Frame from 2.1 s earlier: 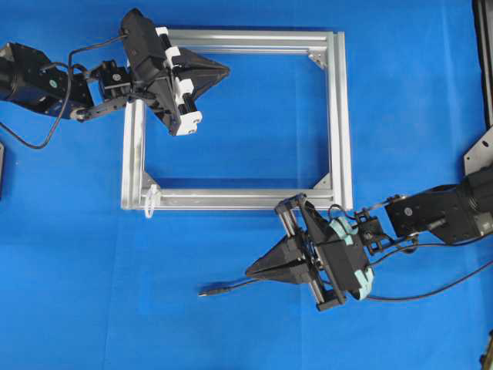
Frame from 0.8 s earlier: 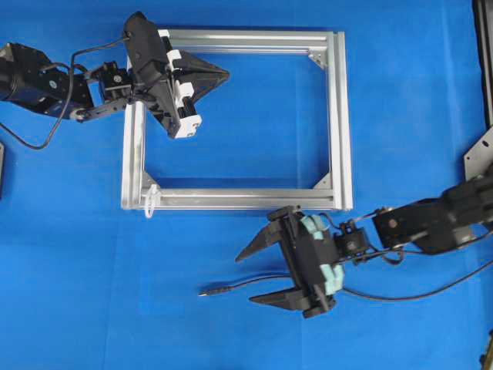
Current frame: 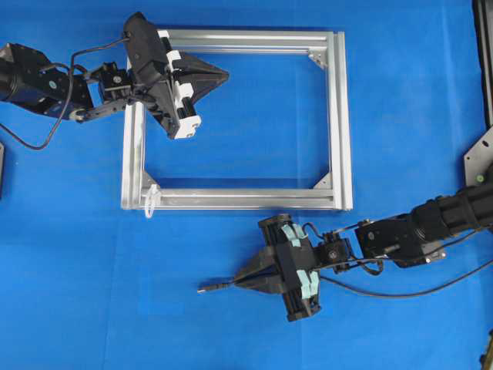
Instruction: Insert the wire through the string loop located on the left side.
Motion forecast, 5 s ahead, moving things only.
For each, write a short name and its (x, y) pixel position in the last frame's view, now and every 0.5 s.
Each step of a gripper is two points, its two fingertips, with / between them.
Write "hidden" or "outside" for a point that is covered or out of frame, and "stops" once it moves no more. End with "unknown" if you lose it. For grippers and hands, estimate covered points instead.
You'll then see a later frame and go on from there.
black wire with plug: (347, 288) (347, 288) (344, 286) (344, 286) (344, 286) (344, 286) (342, 273) (339, 249) (336, 238) (326, 244) (320, 242)
robot's right gripper: (238, 288)/(236, 281) (237, 285)/(237, 285) (238, 288)/(238, 287) (238, 288)/(238, 287) (238, 288)/(238, 287) (238, 288)/(238, 287) (235, 274)/(235, 273) (232, 216)/(232, 215) (230, 205)/(230, 205) (200, 209)/(200, 208) (194, 207)/(194, 206)

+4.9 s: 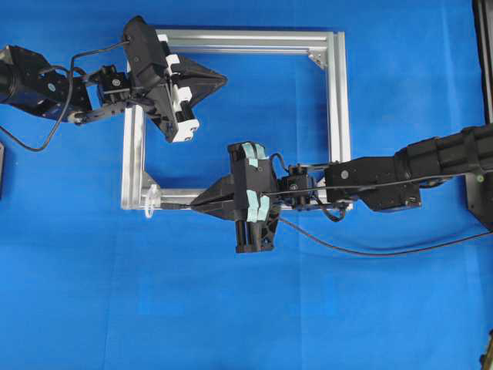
black wire with plug: (320, 242) (320, 241) (320, 241) (320, 241) (318, 240) (308, 240) (300, 240) stops
robot's left gripper: (226, 77)/(228, 81) (226, 77)/(228, 81) (227, 77)/(228, 81) (226, 78)/(228, 82) (227, 77)/(228, 81) (227, 77)/(228, 82) (227, 77)/(228, 82) (202, 77)/(203, 81) (134, 89)/(135, 93) (126, 101)/(128, 105) (133, 189)/(132, 194)
robot's right gripper: (194, 208)/(194, 207) (194, 207)/(194, 206) (193, 206)/(194, 206) (193, 206)/(194, 206) (192, 206)/(192, 205) (163, 208)/(163, 207) (152, 205)/(152, 204) stops

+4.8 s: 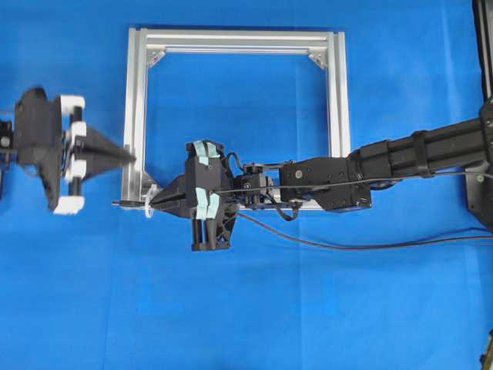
black wire with plug: (300, 240) (300, 240) (300, 240) (300, 240) (300, 240) (300, 240) (300, 240) (300, 240) (300, 242) (295, 240) (279, 240)
robot's left gripper: (134, 158)/(134, 163) (135, 198)/(134, 203) (137, 180)/(129, 222) (135, 178)/(126, 228) (140, 181)/(131, 230) (140, 182)/(131, 230) (137, 202)/(135, 209) (137, 202)/(135, 209) (137, 202)/(135, 209) (133, 202)/(131, 209) (99, 199)/(98, 206)
robot's right gripper: (152, 205)/(152, 204) (152, 205)/(152, 204) (152, 205)/(152, 204) (152, 205)/(152, 204) (152, 205)/(152, 204) (152, 205)/(152, 204) (152, 205)/(152, 204) (152, 206)/(152, 205) (151, 227)/(153, 184) (163, 231)/(165, 182) (179, 229)/(181, 180)

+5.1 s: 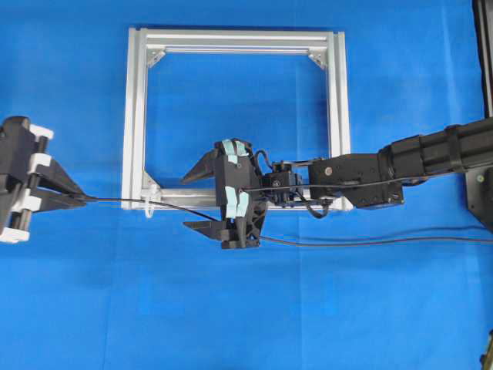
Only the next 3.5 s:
robot's left gripper: (88, 198)/(86, 205) (70, 195)/(68, 202) (73, 192)/(69, 209) (76, 177)/(68, 218) (75, 170)/(65, 211) (75, 164)/(64, 206) stops
robot's right gripper: (181, 229)/(183, 180) (181, 229)/(183, 180) (180, 231)/(182, 181) (180, 232)/(182, 183) (174, 225)/(175, 170) (176, 220)/(177, 163) stops

